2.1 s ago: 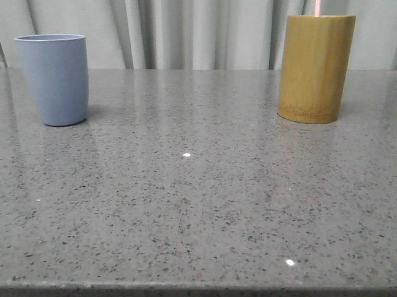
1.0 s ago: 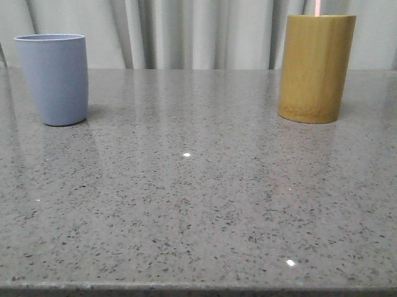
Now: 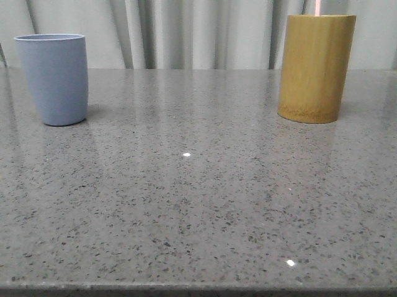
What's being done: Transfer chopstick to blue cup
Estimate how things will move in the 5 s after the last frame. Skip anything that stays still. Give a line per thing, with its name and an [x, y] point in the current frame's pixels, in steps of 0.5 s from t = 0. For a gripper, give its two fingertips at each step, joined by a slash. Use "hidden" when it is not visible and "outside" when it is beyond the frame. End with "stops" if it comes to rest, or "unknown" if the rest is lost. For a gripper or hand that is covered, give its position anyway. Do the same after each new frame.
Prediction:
blue plastic cup: [55, 79] [55, 79] [55, 79] [55, 79] [55, 79] [78, 71] [107, 62] [134, 60] [156, 70] [170, 76] [170, 76]
left gripper: outside outside outside outside [6, 40]/[45, 40] [34, 39]/[63, 38] [69, 38]/[86, 36] [99, 41]/[112, 37] [121, 49]/[143, 46] [132, 40]/[161, 38] [123, 20]/[150, 19]

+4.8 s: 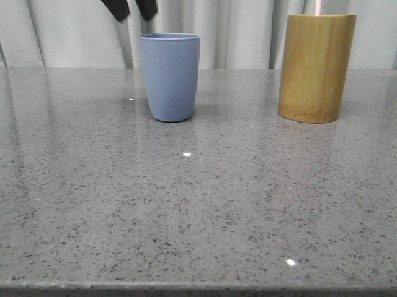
pink chopstick: [317, 19] [317, 19] [317, 19] [317, 19] [317, 19] [317, 19] [317, 17] [323, 6] hidden [176, 3] [172, 16]

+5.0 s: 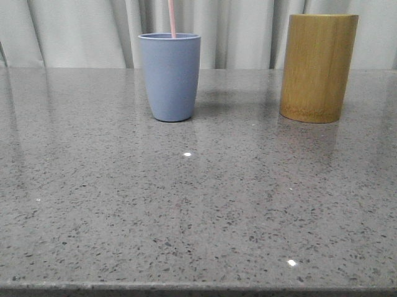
pink chopstick: [172, 16] [169, 25] [166, 26] stops

